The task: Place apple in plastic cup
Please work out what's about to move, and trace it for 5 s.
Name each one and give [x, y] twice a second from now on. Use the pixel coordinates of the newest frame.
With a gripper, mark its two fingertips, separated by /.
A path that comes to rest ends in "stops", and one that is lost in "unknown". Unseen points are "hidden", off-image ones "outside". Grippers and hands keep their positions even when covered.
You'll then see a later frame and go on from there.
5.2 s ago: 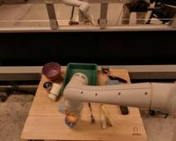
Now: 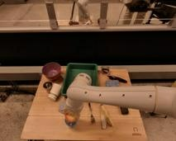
robot's right gripper: [72, 114]/[69, 113] [71, 114]/[69, 113] [71, 113]/[69, 113] [71, 113]/[69, 113] [71, 113]/[69, 113] [71, 113]/[68, 113] [71, 113]/[68, 112] [71, 113]/[68, 113] [71, 113]/[68, 112] [71, 113]/[68, 112] [77, 115]/[62, 111]

